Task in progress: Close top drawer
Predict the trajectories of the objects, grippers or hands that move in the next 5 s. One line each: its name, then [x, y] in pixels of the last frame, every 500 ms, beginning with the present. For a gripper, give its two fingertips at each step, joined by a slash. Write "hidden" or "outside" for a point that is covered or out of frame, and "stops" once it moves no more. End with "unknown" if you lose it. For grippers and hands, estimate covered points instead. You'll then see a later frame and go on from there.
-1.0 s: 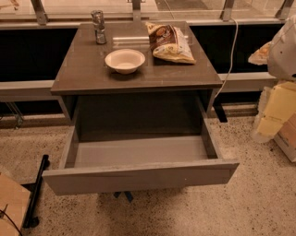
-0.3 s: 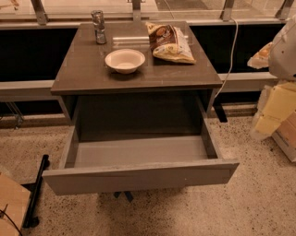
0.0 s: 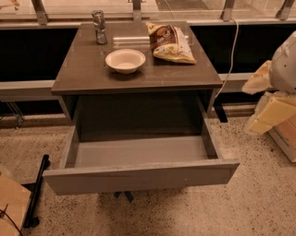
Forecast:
grey top drawer: [141, 144] [141, 144] [141, 144] [141, 144] [141, 144] [140, 141] [139, 132] [139, 125] [139, 125] [138, 121] [138, 116]
robot gripper with yellow fingers: [244, 89]/[249, 130] [234, 120]/[237, 135] [219, 144]/[221, 151] [207, 162]/[209, 167] [201, 170]/[202, 175] [197, 173]/[199, 178] [193, 171]/[196, 175] [191, 167]/[193, 171] [189, 163]/[191, 167] [183, 152]/[185, 156] [178, 140]/[180, 144]

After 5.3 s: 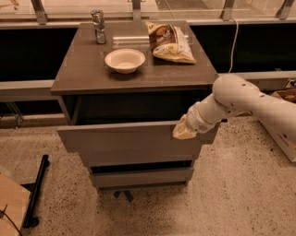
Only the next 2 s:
grey top drawer: [138, 113] [138, 110] [137, 106] [136, 103] [136, 102]
robot gripper with yellow fingers: [174, 132]/[176, 136] [173, 126]/[175, 130] [173, 119]/[174, 123] [175, 114]/[176, 120] [174, 112]/[174, 127]

